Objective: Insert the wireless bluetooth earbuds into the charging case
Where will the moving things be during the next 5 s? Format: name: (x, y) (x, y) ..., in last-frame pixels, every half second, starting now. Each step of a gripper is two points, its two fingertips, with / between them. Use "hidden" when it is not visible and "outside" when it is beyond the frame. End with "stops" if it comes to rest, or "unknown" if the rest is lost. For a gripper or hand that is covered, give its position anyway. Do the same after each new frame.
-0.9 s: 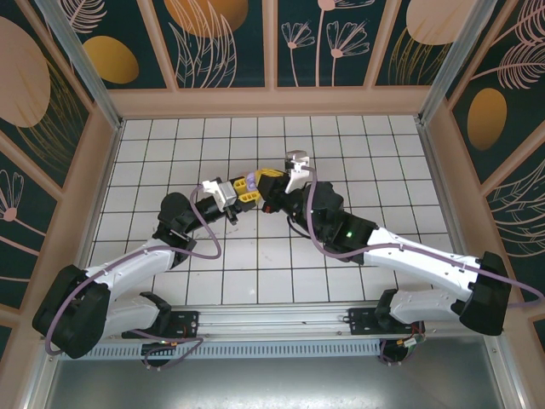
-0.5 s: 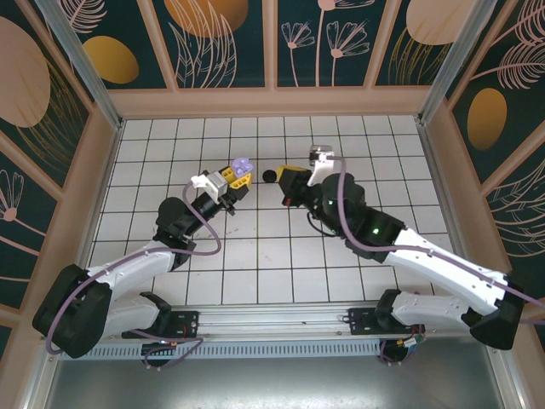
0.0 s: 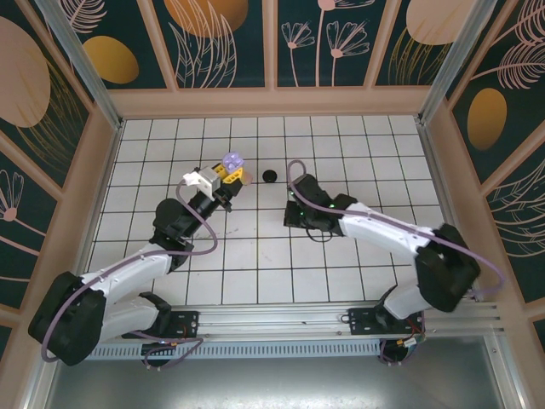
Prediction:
purple charging case: (232, 163) (231, 162) (231, 162) (231, 162) (231, 162) (231, 162) (233, 164) (244, 174) (251, 174) stops
robot's left gripper: (236, 164)/(241, 168) (235, 164)/(240, 168) (235, 164)/(240, 168) (235, 164)/(240, 168) (235, 164)/(240, 168) (235, 164)/(240, 168) (237, 165)/(242, 170) (247, 175)/(251, 181) (255, 175)/(259, 180) stops
robot's right gripper: (291, 215)/(291, 216) (285, 235)/(287, 235) (279, 234)/(284, 234) (277, 235)/(285, 235) (276, 235)/(284, 235) (279, 235)/(284, 235) (278, 221)/(281, 221) (278, 163)/(282, 163) (270, 150)/(274, 149) (257, 160)/(261, 159) (256, 165)/(261, 164)

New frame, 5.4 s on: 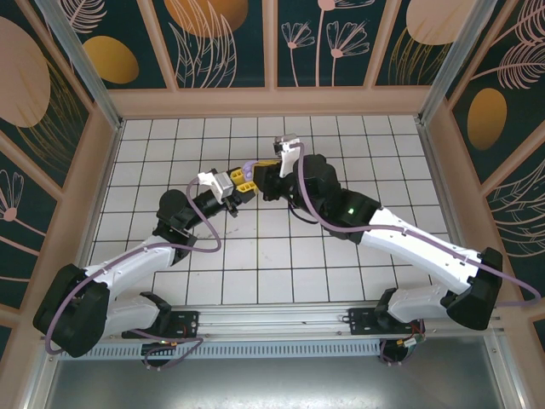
purple charging case: (250, 171) (253, 172) (255, 173) (259, 174) (266, 173) (272, 200) (274, 204) (278, 206) stops
robot's left gripper: (256, 173)/(260, 179) (256, 173)/(260, 179) (259, 174)/(262, 180) (261, 178)/(265, 184) (267, 173)/(270, 177) (273, 203)/(276, 204) (274, 206)/(278, 206) (257, 200)/(278, 198) (198, 163)/(229, 167) (139, 191)/(172, 185) (147, 187)/(178, 184)
robot's right gripper: (255, 167)/(259, 166) (252, 168)/(269, 163) (263, 130)/(269, 129) (258, 162)/(259, 162) (299, 169)/(309, 171) (311, 182)/(324, 186) (313, 179)/(327, 183) (316, 169)/(344, 178) (366, 163)/(397, 176) (373, 185)/(403, 194) (373, 186)/(401, 192)

